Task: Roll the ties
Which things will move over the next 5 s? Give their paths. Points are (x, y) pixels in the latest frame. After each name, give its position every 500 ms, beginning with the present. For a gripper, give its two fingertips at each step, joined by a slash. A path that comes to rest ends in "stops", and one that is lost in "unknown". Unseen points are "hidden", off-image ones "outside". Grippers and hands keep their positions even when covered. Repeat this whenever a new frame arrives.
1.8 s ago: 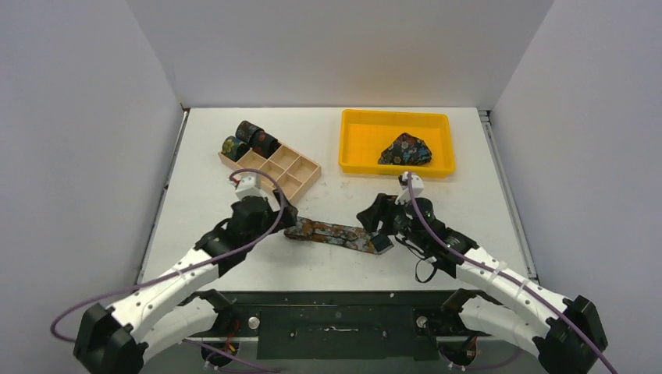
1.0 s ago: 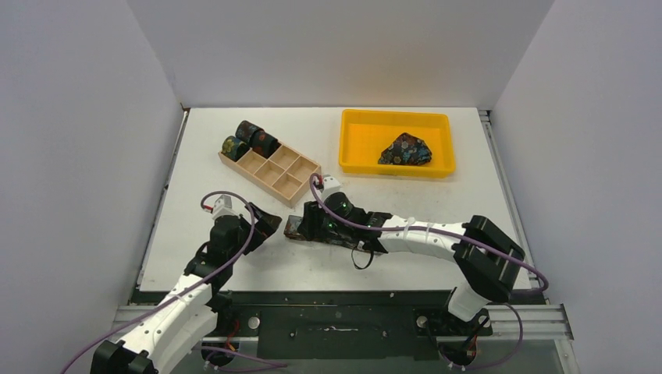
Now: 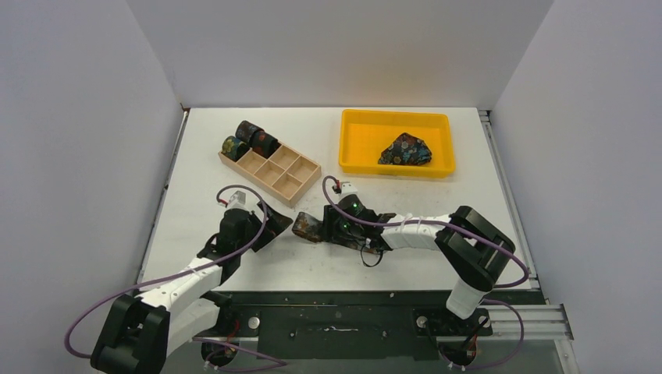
left gripper: (293, 220)/(275, 238) (305, 218)/(289, 233) (312, 220)/(296, 232) (312, 220)/(300, 231) (310, 218)/(302, 229) (310, 213)/(301, 225) (310, 208)/(300, 220) (317, 207)/(308, 219) (311, 202)/(303, 217) (300, 198)/(292, 216) (299, 214)/(289, 230)
right gripper: (326, 219)/(323, 239) (328, 218)/(324, 239) (330, 218)/(325, 239) (331, 218)/(326, 239) (337, 220)/(332, 241) (352, 226)/(349, 246) (368, 231)/(366, 251) (378, 235)/(379, 250) (381, 232)/(383, 247) (371, 226)/(374, 243) (325, 215)/(324, 236)

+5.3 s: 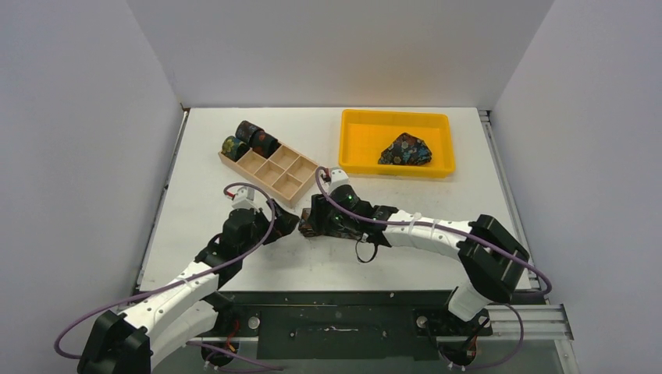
brown floral patterned tie: (333, 226) (334, 223) (335, 222) (336, 221) (334, 220) (332, 219) (326, 214) (323, 211) (322, 210) (321, 208) (320, 204)
left gripper: (300, 217)/(289, 232) (302, 221)/(291, 235) (305, 222)/(293, 236) (303, 221)/(292, 235) (300, 221)/(288, 235) (295, 222)/(283, 238) (292, 224)/(281, 239) (291, 224)/(280, 240) (289, 225)/(279, 240) (286, 227)/(275, 244) (286, 220)/(276, 235)
right gripper: (311, 213)/(311, 232) (324, 211)/(325, 231) (331, 211)/(332, 231) (330, 209)/(332, 228) (331, 210)/(335, 224) (340, 212)/(349, 223) (338, 202)/(347, 215) (335, 206)/(346, 217) (325, 235)/(340, 245) (317, 227)/(328, 239) (316, 220)/(325, 232)

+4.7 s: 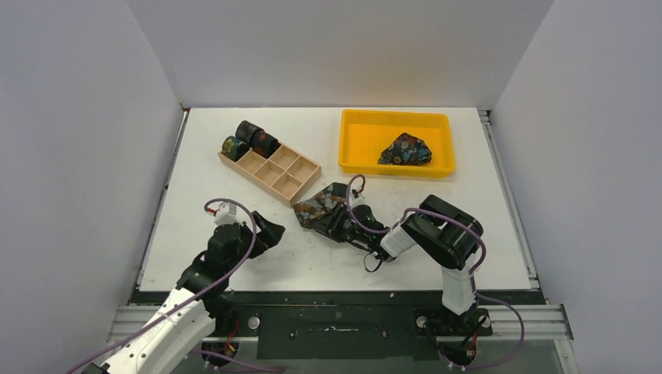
brown floral patterned tie: (321, 206) (319, 203) (318, 200) (314, 198) (312, 197) (312, 195) (313, 193) (319, 196) (336, 204) (347, 211) (348, 209)
left gripper: (286, 228)/(275, 244) (286, 212)/(277, 227) (286, 196)/(279, 209) (284, 182)/(276, 197) (288, 183)/(277, 196) (286, 192)/(274, 205) (283, 202)/(271, 217) (283, 210)/(271, 224) (290, 218)/(276, 230) (299, 226)/(284, 237) (298, 221)/(285, 234)
right gripper: (313, 224)/(326, 236) (318, 217)/(324, 229) (323, 209)/(321, 223) (316, 197)/(316, 213) (316, 196)/(316, 212) (326, 184)/(327, 196) (332, 174)/(336, 183) (337, 181)/(342, 192) (359, 203)/(361, 216) (371, 216)/(371, 229) (371, 210)/(372, 222)

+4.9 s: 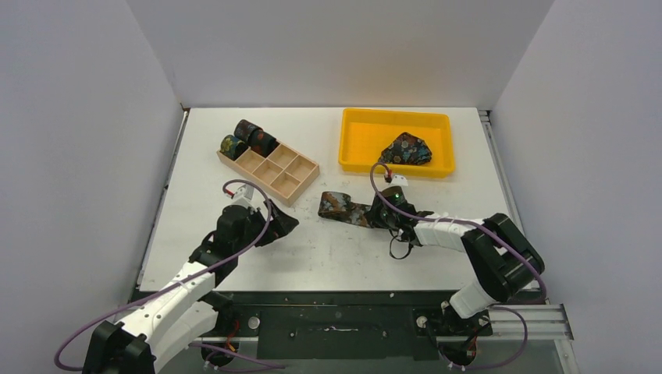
left gripper: (299, 221)/(286, 233) (295, 220)/(283, 233) (293, 215)/(283, 229) (310, 220)/(295, 231) (319, 210)/(303, 220) (323, 207)/(307, 216) stops
right gripper: (371, 212)/(372, 224) (366, 201)/(369, 212) (362, 195)/(368, 207) (350, 188)/(365, 200) (349, 195)/(369, 209) (347, 196)/(366, 211) (344, 197)/(363, 209) (341, 195)/(359, 205) (338, 195)/(356, 204) (338, 200)/(357, 211) (340, 205)/(359, 218)

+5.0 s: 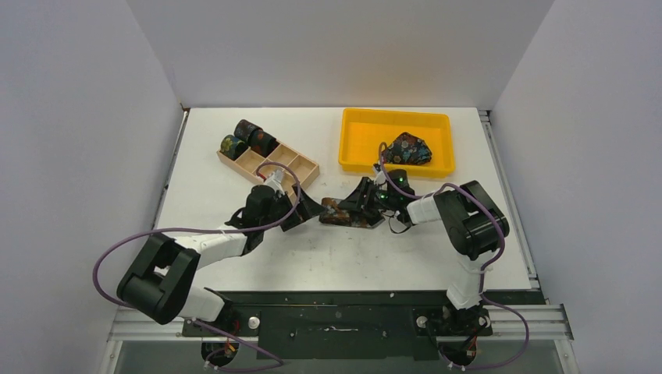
brown floral patterned tie: (349, 213) (348, 214) (347, 215) (345, 216) (342, 218) (329, 220) (308, 220) stops
left gripper: (326, 210)/(308, 219) (329, 210)/(311, 221) (332, 209)/(316, 220) (332, 212)/(318, 220) (326, 214)/(316, 222) (311, 214)/(303, 222) (302, 212)/(291, 217) (320, 216)/(308, 218) (334, 226)/(321, 226) (336, 227)/(319, 223) (322, 221)/(301, 219)
right gripper: (340, 206)/(359, 219) (340, 208)/(359, 220) (340, 210)/(359, 221) (339, 212)/(357, 221) (339, 212)/(357, 224) (344, 212)/(360, 226) (349, 220)/(363, 230) (356, 231)/(368, 240) stops

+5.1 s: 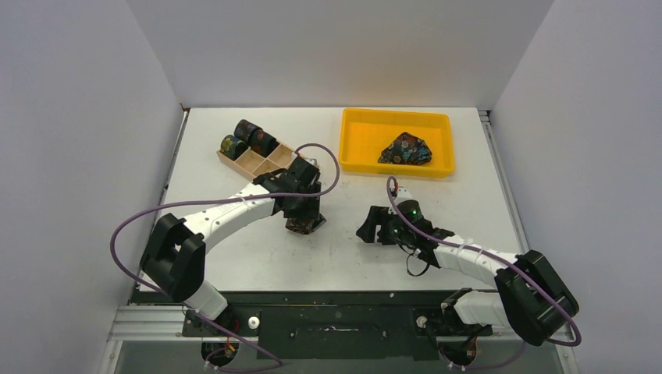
left gripper: (318, 220)/(295, 219) (323, 216)/(298, 217) (304, 204)/(283, 210) (293, 201)/(273, 211) (299, 206)/(278, 217) (302, 209)/(282, 219) (303, 209)/(283, 220) (304, 210)/(285, 220) (307, 210)/(288, 220) (310, 209)/(290, 221) (312, 208)/(293, 221)
right gripper: (356, 233)/(369, 243) (350, 228)/(366, 238) (325, 218)/(340, 227) (310, 214)/(325, 223) (311, 216)/(326, 226) (311, 217)/(327, 226) (312, 215)/(327, 225) (314, 214)/(328, 223) stops

